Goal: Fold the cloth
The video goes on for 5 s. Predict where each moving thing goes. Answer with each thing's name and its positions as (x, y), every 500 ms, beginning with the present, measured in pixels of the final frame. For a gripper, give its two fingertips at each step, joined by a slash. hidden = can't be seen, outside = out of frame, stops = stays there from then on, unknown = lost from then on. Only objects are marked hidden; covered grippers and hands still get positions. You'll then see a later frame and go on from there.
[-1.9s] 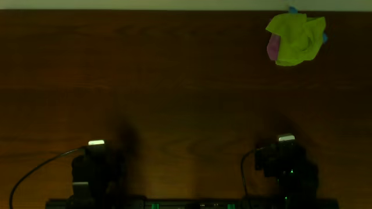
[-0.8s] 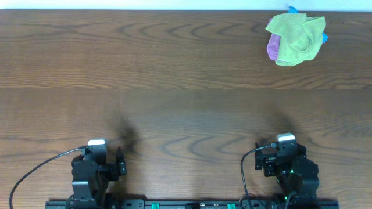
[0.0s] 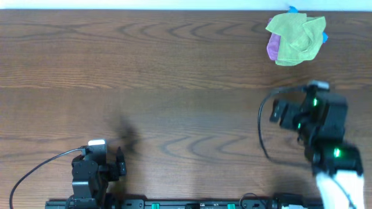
green cloth: (298, 37) (298, 37) (298, 37) (298, 37) (298, 37) (298, 37) (300, 36) (290, 46) (261, 72) (224, 90) (186, 85)
robot's right gripper: (276, 96)/(307, 104) (294, 55)/(322, 68) (305, 37)/(333, 48) (305, 22)/(331, 33) (302, 23)/(321, 31) (301, 26)/(318, 33) (306, 32)/(306, 32) (299, 23)/(299, 23) (266, 60)/(266, 60) (228, 79)/(228, 79) (183, 73)/(183, 73)

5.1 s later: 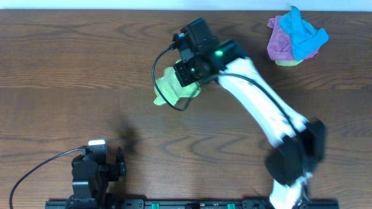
green cloth: (178, 83) (185, 85) (192, 87) (196, 88) (196, 87) (191, 84) (182, 77) (177, 68) (175, 64) stops
robot's left gripper: (90, 151)/(119, 149) (90, 151)/(119, 149) (94, 149)/(123, 148) (97, 148)/(125, 147) stops
robot's right gripper: (181, 74)/(181, 74) (227, 63)/(243, 63) (203, 71)/(220, 67) (178, 95)/(193, 86) (181, 98)/(195, 89) (193, 91)/(193, 91) (182, 62)/(182, 62) (169, 32)/(169, 32) (150, 47)/(162, 41) (155, 50)/(175, 36) (133, 67)/(153, 55)

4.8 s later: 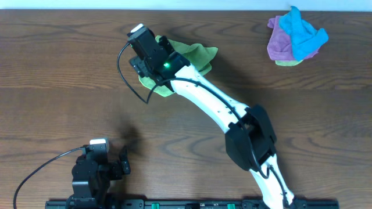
green cloth: (174, 64) (174, 64) (174, 64) (174, 64) (173, 71) (160, 88) (151, 97) stops
robot's left gripper: (97, 149)/(125, 147) (97, 149)/(125, 146) (97, 149)/(125, 146) (97, 149)/(125, 146) (97, 149)/(125, 146) (97, 149)/(125, 146) (97, 149)/(125, 146) (101, 147)/(128, 144) (94, 132)/(123, 126) (117, 121)/(141, 110) (125, 111)/(147, 100)
robot's right gripper: (138, 61)/(159, 47) (133, 73)/(153, 64) (133, 75)/(150, 69) (141, 69)/(150, 66) (151, 82)/(151, 82) (122, 117)/(122, 117) (128, 90)/(143, 83) (169, 76)/(188, 75) (175, 91)/(195, 91) (175, 99)/(191, 102) (173, 96)/(187, 99)

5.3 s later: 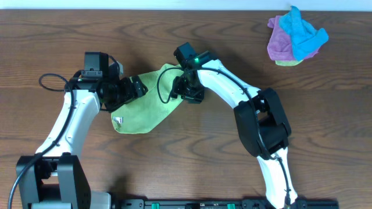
green cloth: (151, 97) (153, 98) (157, 100) (166, 100) (174, 101) (174, 101) (173, 101) (170, 98) (166, 93) (163, 87) (159, 79)
robot's left gripper: (126, 99)/(147, 88) (130, 103)/(149, 91) (130, 99)/(149, 87) (130, 100)/(149, 88) (131, 100)/(149, 88) (133, 98)/(151, 85) (124, 85)/(143, 73) (122, 91)/(142, 78) (115, 90)/(134, 76) (107, 86)/(124, 71) (110, 74)/(126, 61)
robot's right gripper: (174, 98)/(188, 101) (180, 96)/(180, 96) (188, 91)/(188, 91) (171, 77)/(187, 80) (191, 86)/(209, 89) (170, 85)/(184, 88) (163, 81)/(175, 85) (161, 81)/(161, 81) (144, 59)/(144, 59) (139, 53)/(139, 53) (143, 39)/(143, 39)

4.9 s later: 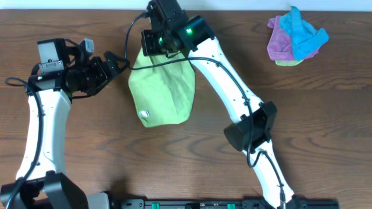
green cloth: (162, 82) (150, 67) (170, 63) (248, 60) (223, 64) (191, 89) (183, 95) stops
robot's left gripper: (110, 77)/(126, 63) (108, 71)/(125, 58) (109, 77)/(125, 63) (101, 85)/(118, 70) (101, 85)/(118, 70) (107, 98)/(130, 89) (108, 98)/(134, 92) (72, 104)/(96, 90) (73, 105)/(97, 90) (76, 104)/(99, 89) (77, 103)/(100, 89)
robot's right gripper: (144, 43)/(144, 43) (135, 26)/(135, 26) (169, 47)/(169, 47) (258, 30)/(258, 30) (230, 25)/(230, 25) (187, 31)/(203, 29) (187, 57)/(206, 52) (160, 94)/(175, 84) (161, 111)/(173, 103) (163, 117)/(175, 108) (167, 113)/(167, 113)

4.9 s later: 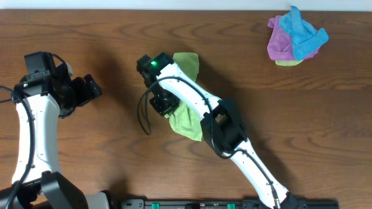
green cloth: (184, 96) (164, 94) (190, 75) (212, 70) (226, 72) stops
robot's left gripper: (77, 103)/(100, 89) (78, 103)/(100, 89) (82, 101)/(104, 87) (87, 99)/(109, 85) (100, 95)/(122, 84) (116, 88)/(137, 77) (132, 89)/(153, 79) (139, 88)/(160, 78) (153, 92)/(174, 83) (158, 89)/(178, 80) (159, 90)/(178, 80)
robot's right gripper: (170, 114)/(170, 114) (162, 84)/(162, 84) (200, 56)/(200, 56) (229, 42)/(229, 42) (231, 52)/(256, 52) (216, 54)/(239, 60) (233, 53)/(261, 56) (244, 103)/(272, 108) (233, 106)/(253, 116) (242, 93)/(258, 105) (243, 90)/(256, 103)

